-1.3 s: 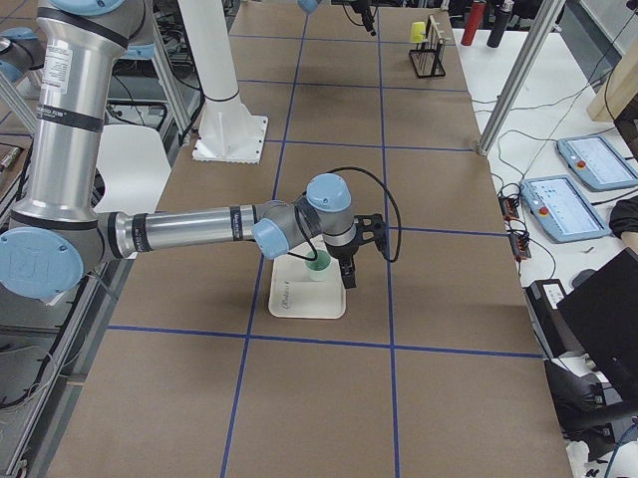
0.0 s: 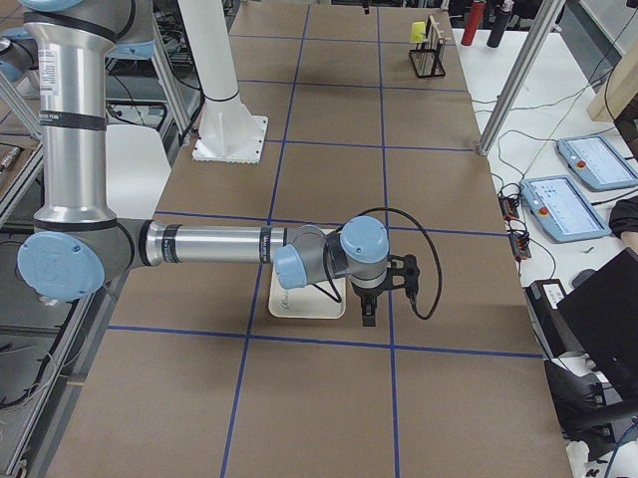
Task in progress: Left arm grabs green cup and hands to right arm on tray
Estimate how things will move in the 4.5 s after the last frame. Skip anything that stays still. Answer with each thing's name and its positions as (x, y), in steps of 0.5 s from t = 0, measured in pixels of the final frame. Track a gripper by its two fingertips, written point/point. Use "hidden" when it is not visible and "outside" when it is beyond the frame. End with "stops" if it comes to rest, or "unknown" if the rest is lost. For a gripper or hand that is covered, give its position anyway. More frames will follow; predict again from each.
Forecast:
robot's left gripper: (365, 8)/(365, 19) (358, 1)/(356, 11) outside/(351, 2) stops
robot's right gripper: (370, 283)/(371, 317) (357, 296)/(357, 332) (344, 302)/(344, 339) (339, 308)/(338, 345) (336, 310)/(334, 346) (343, 300)/(345, 336) (342, 290)/(344, 326) stops

